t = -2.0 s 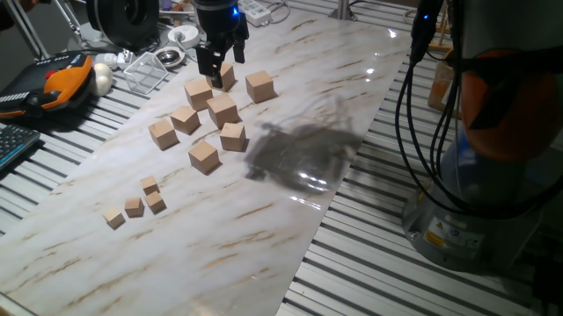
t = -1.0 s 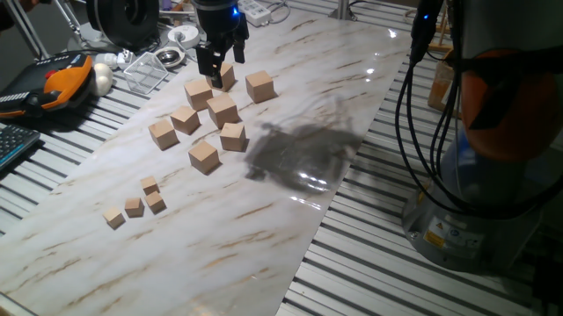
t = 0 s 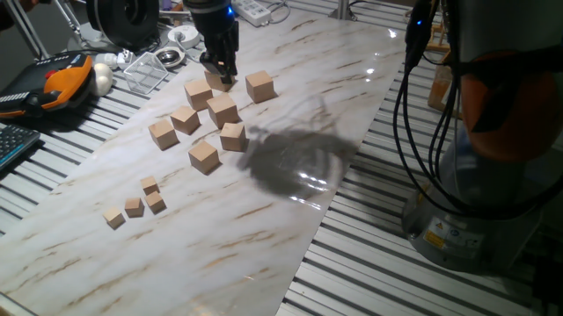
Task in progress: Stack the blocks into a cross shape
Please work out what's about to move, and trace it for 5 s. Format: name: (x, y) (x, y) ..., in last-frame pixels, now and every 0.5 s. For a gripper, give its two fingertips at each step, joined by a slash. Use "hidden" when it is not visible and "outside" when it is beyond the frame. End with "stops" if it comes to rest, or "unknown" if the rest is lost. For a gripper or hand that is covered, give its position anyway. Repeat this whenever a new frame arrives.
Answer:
gripper: (227, 81)/(232, 73) (229, 77)/(229, 77) (227, 80)/(227, 80) (224, 84)/(224, 84) stops

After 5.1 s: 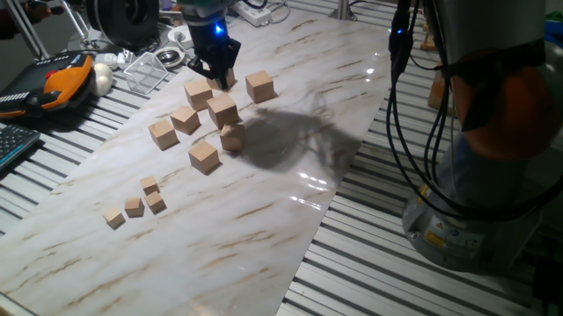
gripper: (223, 86)/(223, 86) (211, 75)/(211, 75) (204, 67)/(204, 67) (202, 67)/(202, 67) (201, 68)/(201, 68) (201, 69)/(201, 69) (201, 69)/(201, 69) (196, 64)/(196, 64) (196, 66)/(196, 66) (196, 69)/(196, 69) (192, 68)/(192, 68)

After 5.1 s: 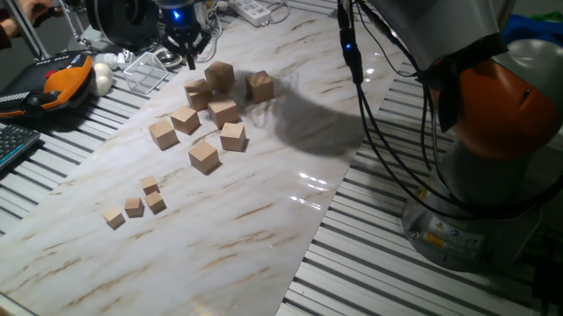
gripper: (192, 66)/(192, 66) (190, 61)/(190, 61) (182, 57)/(193, 59) (176, 54)/(198, 60) (178, 55)/(196, 60) (184, 58)/(191, 60) (187, 60)/(187, 60) (187, 66)/(192, 67) (183, 64)/(197, 71) (183, 63)/(199, 72) (187, 69)/(199, 76)

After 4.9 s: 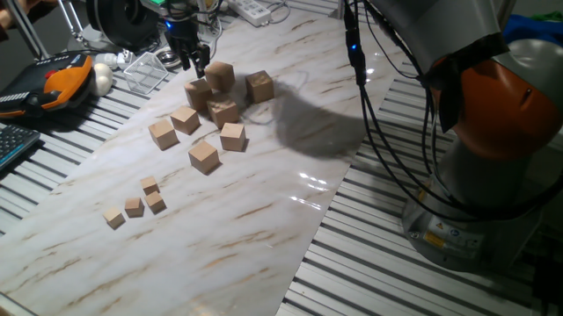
gripper: (187, 68)/(199, 75) (189, 72)/(200, 80) (188, 71)/(201, 82) (186, 71)/(202, 86) (189, 77)/(201, 89) (189, 78)/(200, 91) (188, 76)/(201, 92) (190, 81)/(200, 93) (191, 83)/(201, 95) (192, 85)/(201, 95) (191, 81)/(203, 90)

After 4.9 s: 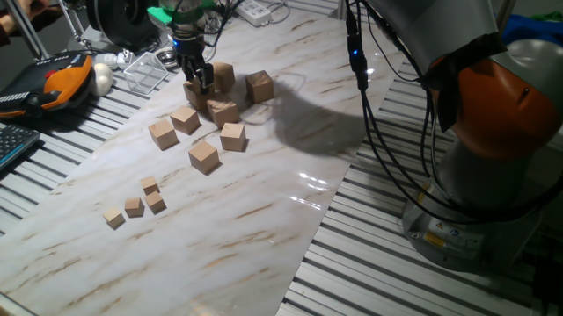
gripper: (191, 82)/(203, 92) (192, 81)/(207, 89) (193, 81)/(209, 88) (192, 81)/(208, 88) (192, 81)/(208, 88) (192, 81)/(208, 87) (190, 81)/(208, 85) (189, 82)/(209, 84) (189, 83)/(209, 83) stops

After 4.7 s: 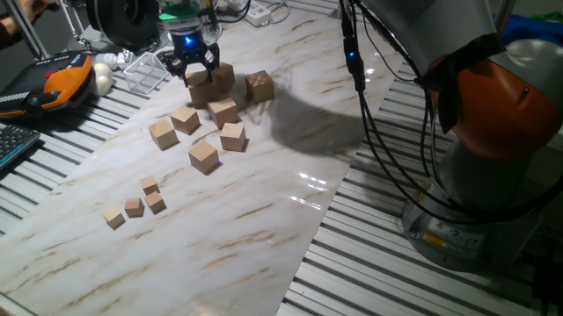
gripper: (187, 84)/(207, 80) (187, 84)/(206, 79) (188, 84)/(206, 76) (189, 85)/(205, 75) (192, 84)/(206, 73) (195, 83)/(206, 71) (199, 84)/(207, 71) stops

